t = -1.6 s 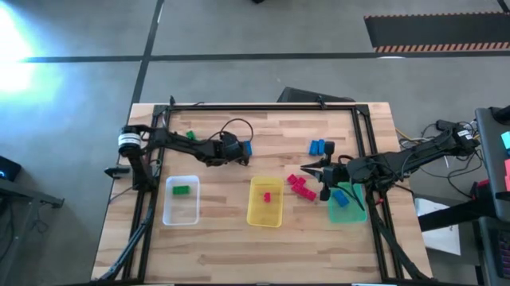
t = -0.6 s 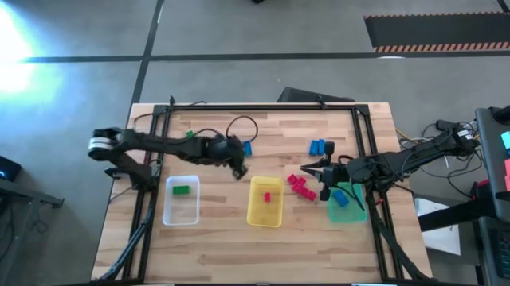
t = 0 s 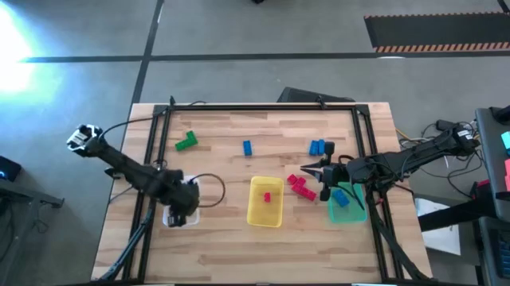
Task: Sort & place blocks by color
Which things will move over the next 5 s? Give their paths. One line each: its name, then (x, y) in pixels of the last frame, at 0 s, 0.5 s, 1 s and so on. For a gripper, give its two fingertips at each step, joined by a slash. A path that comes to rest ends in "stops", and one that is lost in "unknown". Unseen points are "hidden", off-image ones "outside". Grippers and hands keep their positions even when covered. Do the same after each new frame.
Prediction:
robot's left gripper: (183, 201)/(184, 208) (174, 200)/(175, 206) (175, 198)/(176, 207) (181, 201)/(181, 211) (226, 184)/(226, 189) (240, 168)/(240, 168) (231, 151)/(231, 151) (220, 130)/(220, 131) stops
robot's right gripper: (301, 168)/(301, 168) (301, 168)/(301, 168) (301, 168)/(301, 168) (301, 167)/(301, 166) (293, 145)/(293, 145) (292, 138)/(292, 138) (295, 145)/(295, 145) (299, 138)/(299, 138) (309, 134)/(309, 134) (321, 144)/(327, 140) (317, 147)/(327, 143)

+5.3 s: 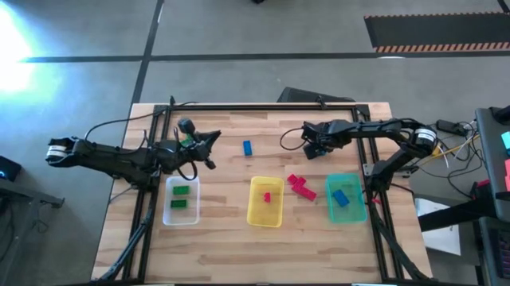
blue block: (321, 147) (321, 147) hidden hidden hidden (352, 193) stops
robot's right gripper: (319, 149)/(328, 145) (321, 146)/(325, 145) (323, 136)/(327, 135) (311, 146)/(314, 145) (334, 187)/(337, 185) (351, 192)/(354, 190) (348, 191)/(354, 187) (323, 177)/(328, 171) (306, 178)/(312, 171) (297, 194)/(300, 184) (304, 196)/(307, 187)

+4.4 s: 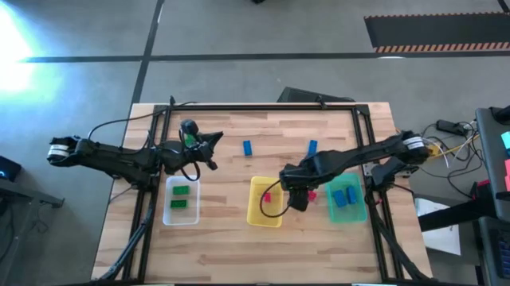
long red block: (308, 194) (308, 194) (308, 194) (308, 194) (310, 192) (291, 179) (282, 169) (281, 168) (280, 167) (280, 167) (277, 170)
robot's left gripper: (222, 132)/(222, 132) (222, 132)/(222, 132) (222, 132)/(222, 132) (222, 132)/(222, 132) (226, 137)/(226, 137) (234, 151)/(234, 151) (249, 160)/(249, 162) (266, 161)/(267, 176) (273, 159)/(276, 176) (282, 161)/(284, 178) (282, 165)/(283, 172)
robot's right gripper: (297, 192)/(300, 183) (303, 196)/(307, 187) (307, 197)/(310, 188) (305, 198)/(308, 191) (308, 195)/(310, 190) (289, 185)/(290, 179) (281, 172)/(281, 165) (279, 171)/(279, 164) stops

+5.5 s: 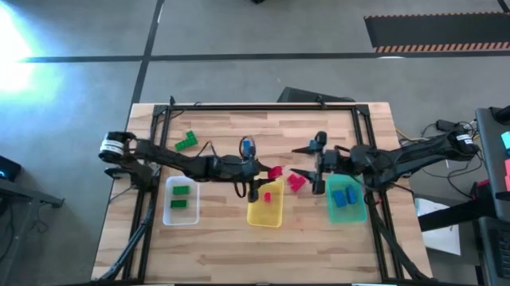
long red block: (274, 172) (266, 185) (271, 187) (272, 190) (274, 193) stops
blue block: (247, 148) (247, 148) (247, 148) (247, 148) (247, 148) hidden hidden hidden hidden hidden (272, 153)
robot's left gripper: (275, 172)/(276, 179) (263, 184)/(263, 191) (267, 185)/(267, 191) (267, 182)/(267, 193) (266, 173)/(267, 185) (255, 150)/(258, 161) (246, 144)/(255, 148) (246, 148)/(255, 151) (248, 149)/(253, 152) (256, 139)/(261, 144) (272, 162)/(273, 170)
robot's right gripper: (291, 168)/(292, 151) (301, 164)/(302, 149) (302, 164)/(303, 148) (302, 164)/(303, 149) (301, 164)/(302, 149) (301, 165)/(302, 150) (301, 165)/(302, 150) (301, 165)/(302, 151) (301, 164)/(302, 149) (300, 165)/(301, 150) (291, 170)/(292, 155)

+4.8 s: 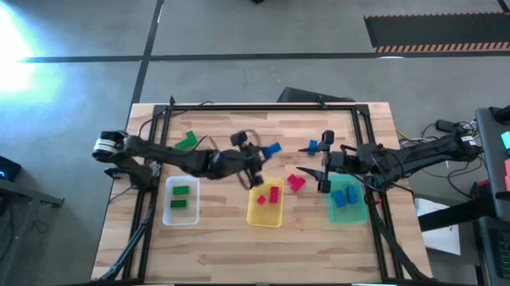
blue block: (272, 150) (271, 158) (271, 165) (270, 171) (282, 170) (292, 169) hidden hidden hidden (337, 184) (337, 184)
robot's left gripper: (267, 147)/(270, 154) (268, 165)/(269, 174) (269, 168)/(270, 176) (269, 168)/(270, 177) (268, 163)/(270, 181) (262, 155)/(265, 175) (261, 154)/(265, 173) (261, 153)/(265, 172) (258, 148)/(264, 167) (228, 135)/(239, 146) (193, 139)/(201, 151)
robot's right gripper: (297, 166)/(298, 151) (282, 172)/(283, 155) (267, 177)/(267, 160) (267, 173)/(267, 165) (268, 172)/(268, 165) (299, 175)/(300, 169) (339, 190)/(340, 184) (343, 188)/(343, 181) (336, 189)/(337, 179) (320, 176)/(321, 166) (317, 171)/(318, 161)

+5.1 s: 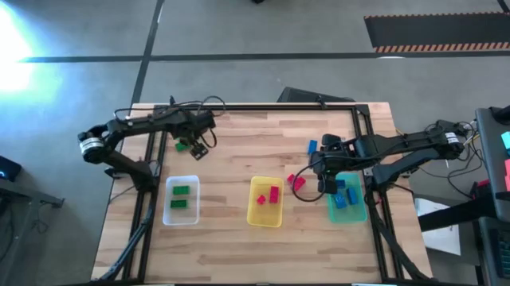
robot's left gripper: (188, 137)/(197, 149) (177, 137)/(187, 148) (181, 138)/(190, 148) (181, 143)/(189, 152) (184, 142)/(188, 146) (205, 130)/(209, 135) (218, 165)/(220, 171) (185, 186)/(186, 192) (177, 186)/(177, 193) (180, 187)/(180, 194) (181, 181)/(181, 191)
robot's right gripper: (315, 172)/(316, 161) (314, 172)/(315, 161) (314, 172)/(314, 161) (314, 172)/(314, 162) (312, 173)/(312, 162) (289, 178)/(289, 168) (281, 178)/(280, 167) stops

